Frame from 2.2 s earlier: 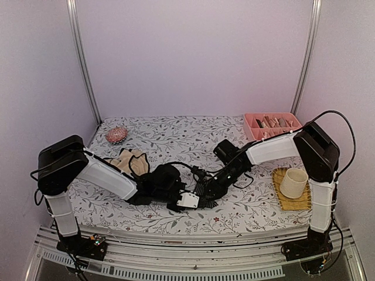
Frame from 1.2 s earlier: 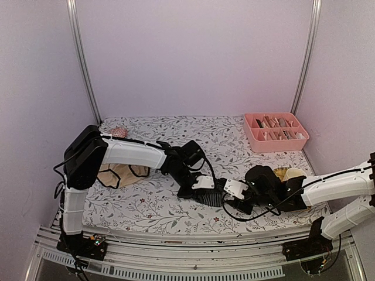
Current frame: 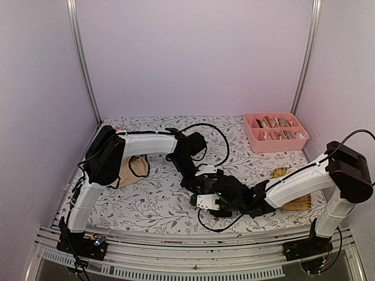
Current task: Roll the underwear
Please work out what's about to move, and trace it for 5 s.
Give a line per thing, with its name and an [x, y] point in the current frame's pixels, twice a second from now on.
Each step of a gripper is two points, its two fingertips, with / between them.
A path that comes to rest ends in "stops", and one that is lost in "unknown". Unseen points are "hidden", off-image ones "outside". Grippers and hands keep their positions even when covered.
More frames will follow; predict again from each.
black striped underwear: [209, 190] [209, 189] [209, 188] [209, 188] [210, 188] [207, 194] [205, 199] [204, 199] [206, 198] [207, 197] [208, 195]
robot's left gripper: [202, 195]/[202, 196] [202, 194]/[201, 195] [201, 194]/[201, 195] [192, 179]/[190, 194] [184, 165]/[183, 185] [196, 173]/[194, 193] [196, 185]/[193, 202] [199, 189]/[196, 203] [199, 198]/[199, 200] [200, 197]/[200, 198] [201, 195]/[201, 196]
robot's right gripper: [209, 206]/[210, 194] [209, 200]/[210, 192] [209, 199]/[210, 192] [208, 197]/[209, 193] [209, 193]/[210, 190] [207, 198]/[208, 197] [204, 202]/[205, 202] [204, 202]/[204, 201] [204, 202]/[205, 201] [206, 199]/[209, 195] [207, 197]/[216, 187]

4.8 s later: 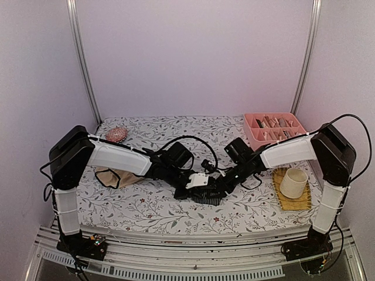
black striped underwear: [207, 196] [209, 195] [209, 193] [209, 193] [209, 193] [213, 184] [237, 119] [252, 107] [253, 118] [253, 122] [253, 123]
robot's left gripper: [201, 195]/[201, 197] [203, 194]/[202, 196] [203, 192]/[203, 193] [203, 192]/[203, 193] [203, 188]/[202, 192] [185, 146]/[190, 170] [156, 146]/[166, 166] [154, 142]/[165, 162] [155, 144]/[166, 164] stops
robot's right gripper: [208, 197]/[212, 192] [207, 198]/[217, 187] [208, 195]/[213, 190] [208, 195]/[212, 191] [209, 193]/[211, 192] [213, 187]/[215, 185] [239, 116]/[242, 115] [254, 103]/[257, 104] [253, 115]/[256, 115] [251, 121]/[254, 121] [252, 123]/[255, 123]

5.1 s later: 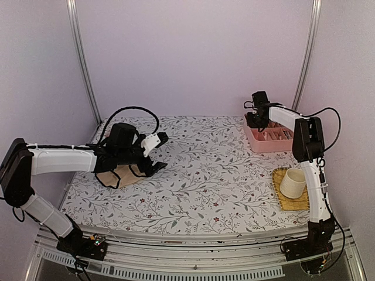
beige underwear with black trim: [122, 169] [122, 169] [122, 169] [122, 169] [122, 169] [122, 169] [122, 169] [122, 169] [133, 172] [144, 175] [145, 176]
robot's left gripper: [155, 145]/[166, 165] [155, 146]/[166, 166] [155, 146]/[166, 166] [155, 146]/[166, 166] [155, 146]/[166, 166] [154, 146]/[165, 166] [137, 132]/[150, 149] [127, 158]/[134, 171] [130, 177]/[133, 181] [161, 181]/[164, 191] [151, 136]/[159, 149]
robot's right gripper: [252, 124]/[255, 124] [252, 124]/[255, 125] [251, 122]/[258, 123] [253, 120]/[263, 121] [258, 115]/[260, 115] [255, 122]/[257, 122] [249, 113]/[260, 112] [208, 103]/[230, 96] [200, 154]/[222, 142] [207, 155]/[231, 144] [199, 163]/[221, 150]

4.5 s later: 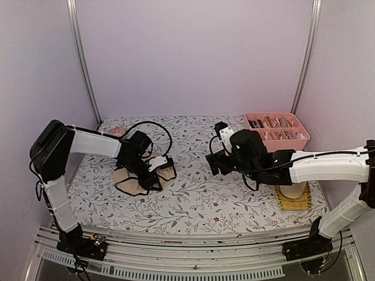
beige underwear with black trim: [144, 175] [145, 176] [147, 178] [148, 179] [153, 182] [171, 188] [175, 190] stops
robot's left gripper: [158, 181]/[161, 190] [156, 138]/[162, 152] [125, 169]/[134, 179] [123, 174]/[130, 184] [122, 186]/[127, 196] [128, 186]/[130, 201] [158, 145]/[161, 156] [167, 152]/[167, 160] [171, 163]/[171, 164] [170, 156]/[170, 156] [168, 161]/[168, 161]
robot's right gripper: [206, 157]/[230, 145] [201, 161]/[223, 149] [158, 181]/[172, 164] [152, 195]/[164, 179] [158, 205]/[169, 190] [186, 204]/[198, 190] [191, 168]/[206, 156] [192, 174]/[206, 162] [192, 173]/[206, 161] [192, 173]/[206, 161] [197, 177]/[210, 166]

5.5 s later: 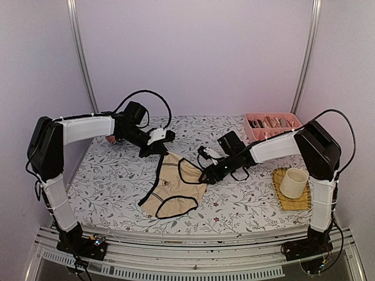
beige underwear with black trim: [174, 187] [174, 186] [174, 184] [175, 177] [175, 158] [171, 174] [179, 177] [186, 172] stops
robot's left gripper: [167, 154]/[167, 154] [167, 150]/[167, 150] [167, 149]/[167, 149] [164, 144]/[164, 144] [151, 123]/[151, 123] [135, 130]/[135, 130] [166, 145]/[166, 145] [168, 145]/[168, 145] [168, 143]/[168, 143] [167, 153]/[167, 153] [168, 148]/[168, 148]
robot's right gripper: [200, 181]/[208, 175] [200, 181]/[204, 179] [203, 181]/[204, 180] [203, 170]/[203, 169] [198, 152]/[198, 152] [195, 165]/[195, 165] [203, 155]/[203, 154] [204, 151]/[204, 151] [206, 152]/[207, 150] [194, 163]/[199, 150] [181, 162]/[185, 145]

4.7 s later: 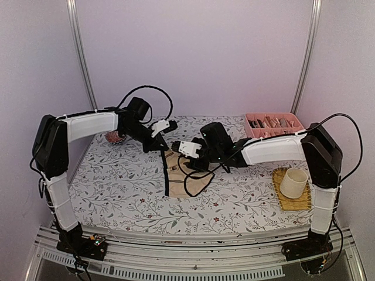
beige underwear with black trim: [186, 173] [186, 172] [186, 172] [186, 175] [187, 179] [187, 183] [188, 187] stops
robot's left gripper: [168, 149]/[168, 149] [168, 148]/[168, 148] [169, 148]/[169, 148] [166, 155]/[166, 155] [169, 170]/[168, 171] [170, 178]/[169, 180] [170, 181]/[169, 185] [169, 169]/[166, 186] [169, 169]/[169, 183] [167, 167]/[169, 179] [168, 160]/[171, 174]
robot's right gripper: [185, 163]/[190, 147] [179, 160]/[183, 147] [180, 154]/[180, 152] [181, 158]/[181, 158] [184, 172]/[184, 172] [186, 182]/[187, 182] [190, 192]/[190, 191] [188, 196]/[188, 196] [187, 198]/[187, 197] [185, 197]/[185, 196] [187, 200]/[188, 186]

